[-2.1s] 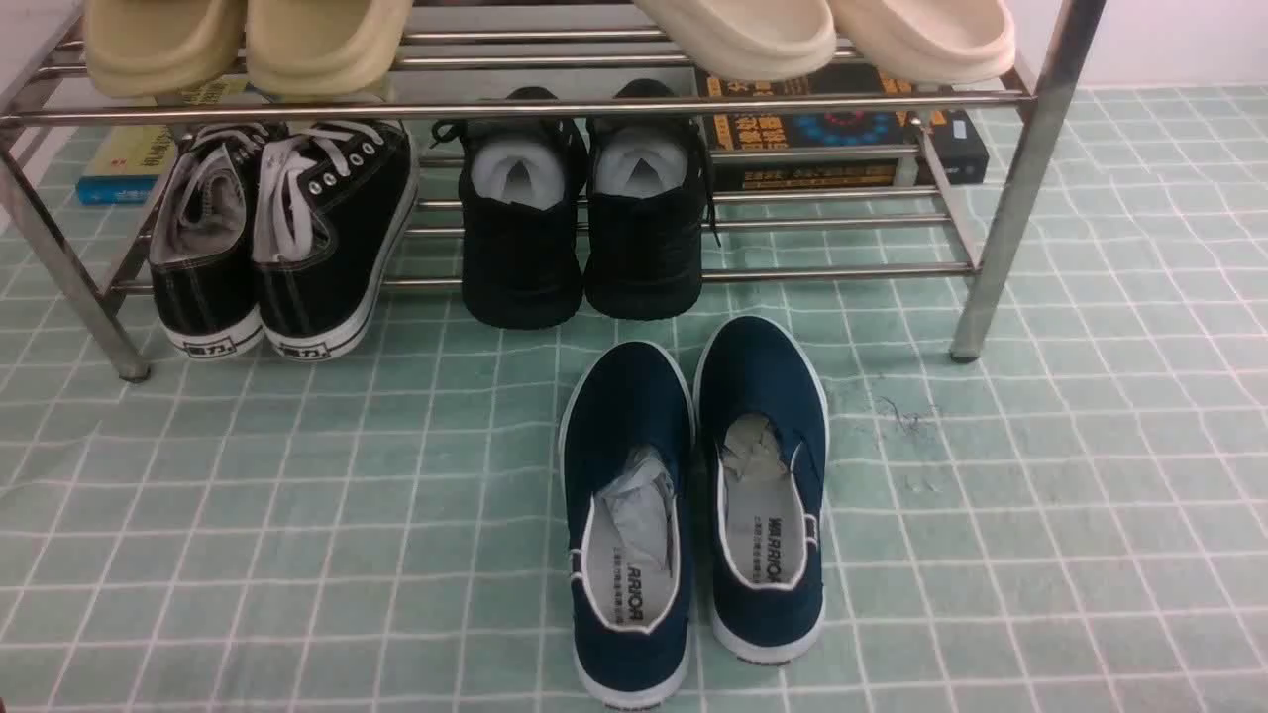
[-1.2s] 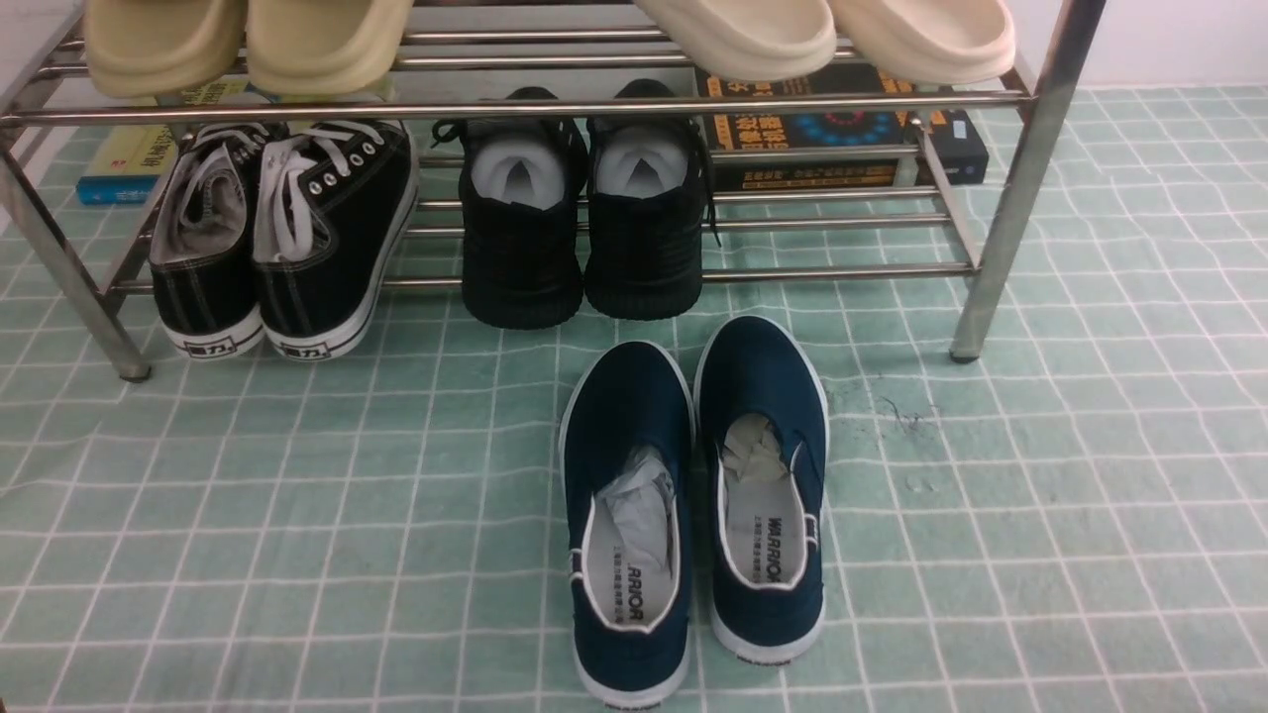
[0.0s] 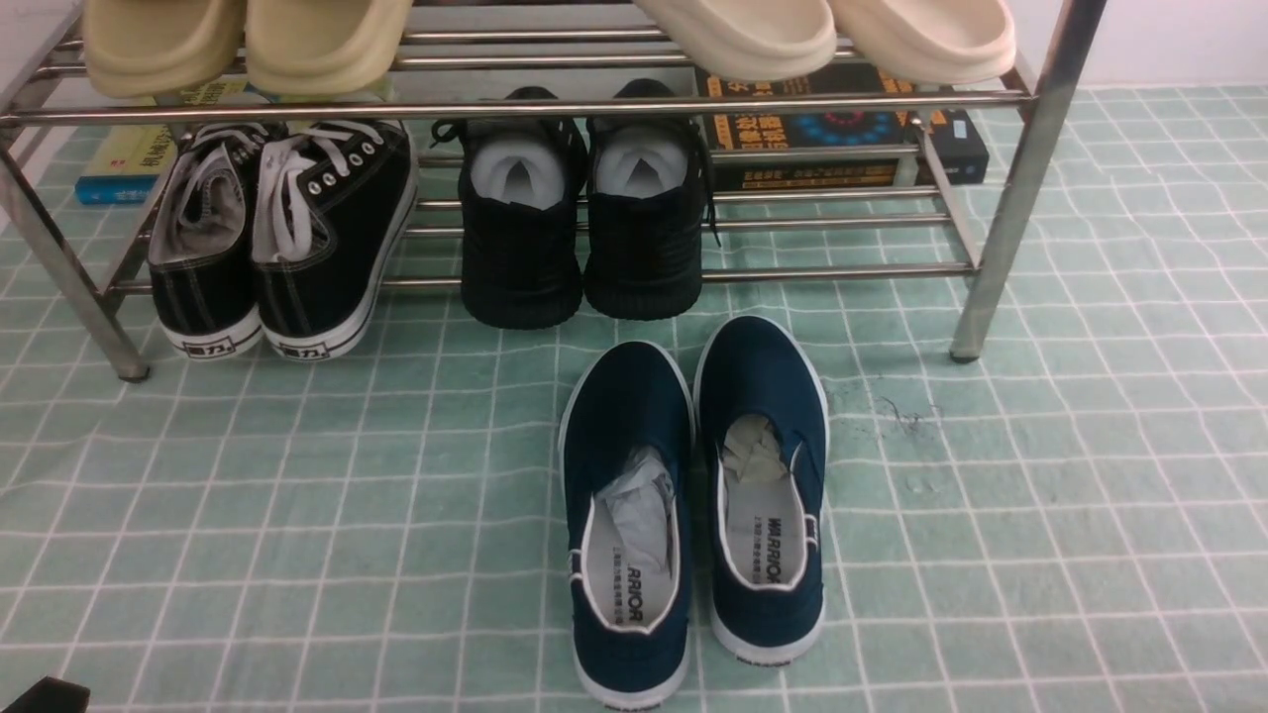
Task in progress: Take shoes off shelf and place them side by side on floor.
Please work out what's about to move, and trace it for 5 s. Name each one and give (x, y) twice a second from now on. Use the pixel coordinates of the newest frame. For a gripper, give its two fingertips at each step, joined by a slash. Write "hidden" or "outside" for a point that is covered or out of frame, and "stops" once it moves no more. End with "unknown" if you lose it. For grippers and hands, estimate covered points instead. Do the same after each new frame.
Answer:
black canvas sneaker with white laces: (214, 240) (214, 240) (214, 240) (214, 240) (214, 240) (214, 240) (192, 263) (83, 388) (141, 507) (141, 524) (141, 527)
robot's left gripper: outside/(31, 711) outside (74, 487)/(88, 483) (74, 349)/(128, 318) (115, 245)/(164, 220) (148, 265)/(184, 248) (125, 284)/(127, 283) outside (49, 533)/(51, 532) (42, 562)/(60, 555) outside/(40, 396)

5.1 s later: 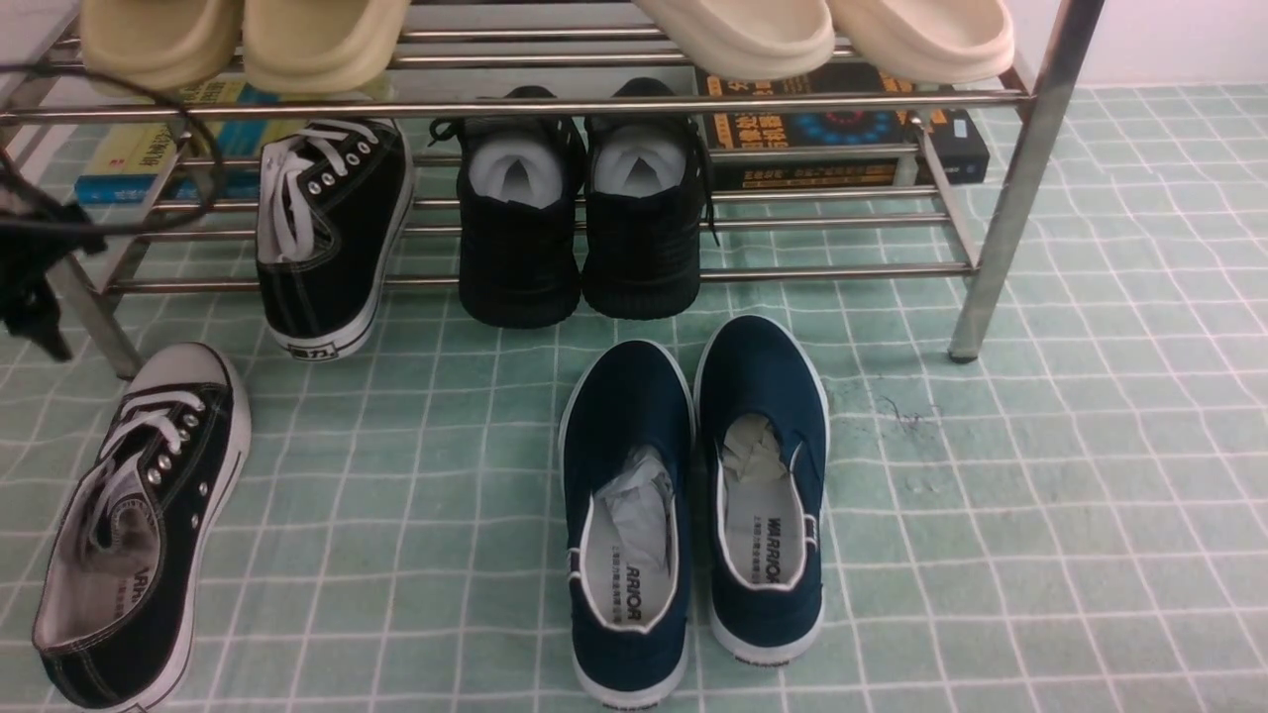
black canvas sneaker with white laces: (331, 234) (331, 234) (331, 234) (329, 236) (314, 248) (331, 337) (365, 422) (351, 470) (338, 523) stops
robot's left gripper: outside/(56, 342) (164, 215)/(219, 185) (239, 267)/(286, 243) (265, 277)/(294, 261) (264, 275)/(266, 273) (292, 399)/(296, 397) (296, 492)/(300, 491) (274, 542)/(277, 541) (259, 574)/(263, 572) (241, 562)/(274, 554) (156, 529)/(185, 527)

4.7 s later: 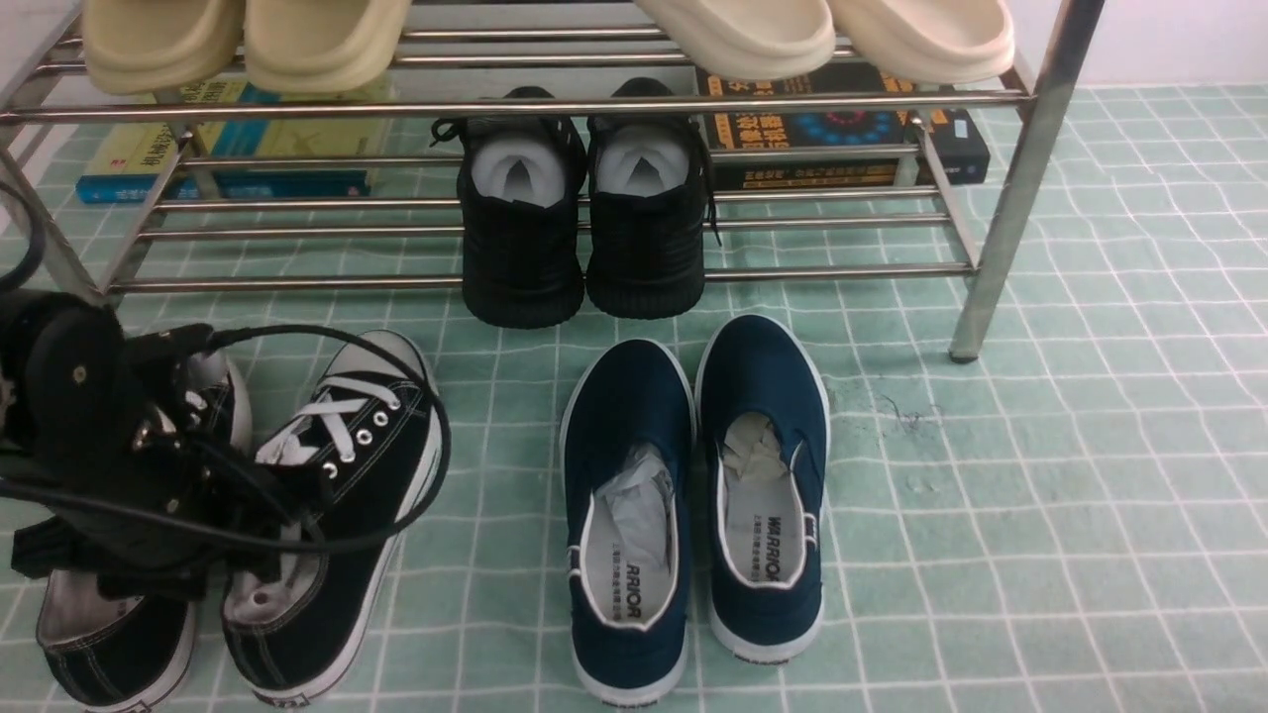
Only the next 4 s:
robot's left gripper: (207, 580)/(275, 564) (106, 560)/(106, 560) (97, 578)/(98, 578) (102, 626)/(106, 626) (16, 660)/(23, 660) outside stops

